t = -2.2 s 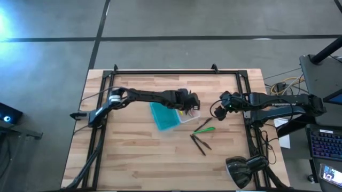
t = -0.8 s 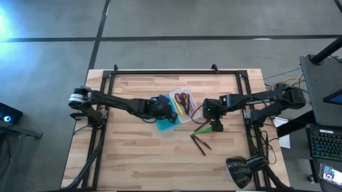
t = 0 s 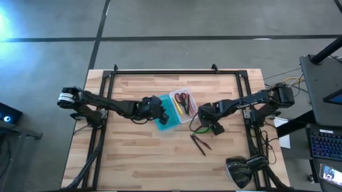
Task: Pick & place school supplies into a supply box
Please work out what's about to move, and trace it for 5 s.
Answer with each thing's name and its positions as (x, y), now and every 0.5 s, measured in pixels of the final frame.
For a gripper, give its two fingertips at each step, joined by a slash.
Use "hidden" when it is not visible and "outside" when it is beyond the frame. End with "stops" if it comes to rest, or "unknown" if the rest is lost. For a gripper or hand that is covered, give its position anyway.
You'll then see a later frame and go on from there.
dark ballpoint pen: (203, 125) (203, 126) (204, 124) (198, 117) (187, 108) (187, 108) (187, 108) (187, 108) (187, 108) (187, 108) hidden
black pen: (198, 145) (198, 145) (198, 145) (198, 145) (198, 145) (198, 145) (198, 145) (198, 145) (197, 145) (196, 144) (195, 137)
robot's left gripper: (165, 107)/(167, 109) (165, 107)/(166, 108) (165, 107)/(167, 108) (166, 106)/(168, 108) (168, 110)/(170, 112) (176, 121)/(176, 124) (195, 138)/(194, 141) (200, 145)/(198, 147) (201, 145)/(199, 146) (196, 143)/(194, 145) (192, 145)/(192, 146)
robot's right gripper: (209, 127)/(206, 120) (209, 126)/(207, 123) (209, 124)/(209, 124) (200, 117)/(200, 117) (188, 110)/(190, 108) (201, 112)/(202, 107) (212, 117)/(214, 111) stops

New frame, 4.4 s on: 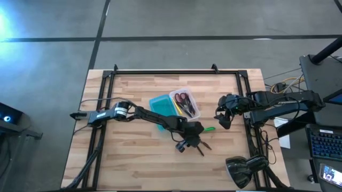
black pen: (197, 146) (195, 138) (193, 131) (192, 125) (189, 118) (187, 112) (186, 109) stops
robot's left gripper: (198, 144)/(196, 146) (193, 145)/(193, 145) (193, 143)/(193, 143) (190, 116)/(190, 116) (187, 101)/(187, 101) (188, 106)/(188, 106) (188, 109)/(188, 109) (185, 110)/(186, 109) (187, 108)/(189, 109) (182, 103)/(185, 104) (182, 102)/(184, 103)
robot's right gripper: (215, 117)/(216, 111) (215, 117)/(216, 111) (216, 111)/(218, 106) (219, 105)/(221, 100) (220, 101)/(223, 97) (220, 101)/(223, 97) (220, 102)/(223, 98) (220, 102)/(223, 98) (219, 106)/(222, 101) (212, 120)/(212, 114) (209, 131)/(208, 125)

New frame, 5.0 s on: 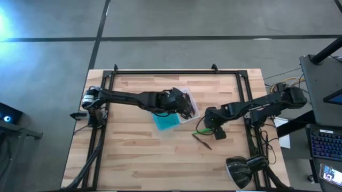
green pen: (204, 131) (206, 129) (208, 128) (198, 116) (188, 109) stops
robot's left gripper: (182, 102)/(184, 103) (179, 102)/(181, 103) (182, 101)/(184, 103) (183, 109)/(184, 111) (180, 121)/(181, 123) (192, 127)/(192, 130) (201, 140)/(201, 143) (203, 139)/(202, 142) (201, 139)/(200, 141) (197, 138)/(196, 140) (196, 139)/(196, 139)
robot's right gripper: (209, 131)/(208, 125) (207, 132)/(206, 127) (211, 131)/(211, 130) (202, 118)/(203, 117) (187, 109)/(187, 109) (196, 106)/(198, 100) (210, 108)/(212, 102) (212, 111)/(214, 105) stops

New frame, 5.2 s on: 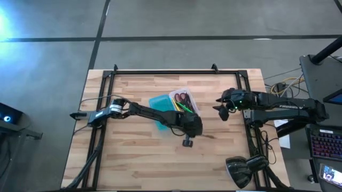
dark brown pen: (205, 136) (199, 114) (190, 103) (187, 101) (186, 104) stops
robot's left gripper: (199, 134)/(198, 135) (195, 118)/(195, 118) (189, 109)/(190, 109) (187, 106)/(187, 106) (185, 109)/(185, 109) (183, 111)/(184, 111) (183, 111)/(185, 111) (180, 105)/(182, 105) (158, 108)/(161, 107) (147, 117)/(150, 116) (143, 121)/(146, 120)
robot's right gripper: (213, 107)/(216, 102) (220, 95)/(225, 90) (221, 96)/(226, 91) (221, 96)/(226, 91) (221, 97)/(225, 93) (221, 97)/(225, 93) (221, 97)/(225, 93) (221, 97)/(225, 93) (220, 97)/(225, 93) (210, 102)/(215, 98) (209, 102)/(214, 98)

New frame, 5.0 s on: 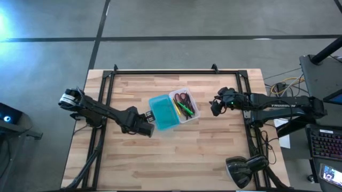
clear supply box with teal lid: (174, 109) (174, 109) (174, 109) (174, 109) (174, 109) (174, 109) (174, 109) (174, 109) (174, 109) (176, 107) (179, 102)
robot's left gripper: (143, 121)/(146, 120) (142, 122)/(145, 120) (146, 126)/(149, 125) (145, 127)/(147, 126) (144, 129)/(146, 128) (144, 128)/(146, 127) (148, 120)/(150, 119) (150, 117)/(150, 117) (153, 112)/(153, 112) (156, 109)/(156, 109) (163, 101)/(163, 101)
robot's right gripper: (209, 102)/(214, 98) (209, 103)/(213, 98) (208, 104)/(212, 101) (207, 102)/(208, 102) (206, 104)/(206, 104) (202, 103)/(202, 103) (200, 104)/(200, 103) (200, 105)/(200, 104) (197, 106)/(197, 106) (197, 108)/(197, 108) (198, 109)/(198, 108)

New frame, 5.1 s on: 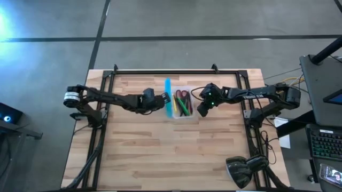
robot's left gripper: (165, 99)/(165, 99) (168, 92)/(168, 92) (180, 97)/(180, 97) (185, 96)/(185, 96) (184, 102)/(184, 102) (185, 102)/(185, 102) (183, 94)/(183, 94) (173, 91)/(173, 91) (169, 115)/(169, 115) (164, 117)/(164, 117) (164, 118)/(164, 118)
robot's right gripper: (197, 108)/(198, 108) (201, 105)/(201, 104) (207, 105)/(208, 105) (202, 106)/(202, 106) (195, 105)/(195, 105) (193, 105)/(193, 105) (200, 96)/(200, 96) (224, 94)/(224, 93) (230, 96)/(230, 96) (228, 101)/(228, 100) (226, 106)/(226, 106)

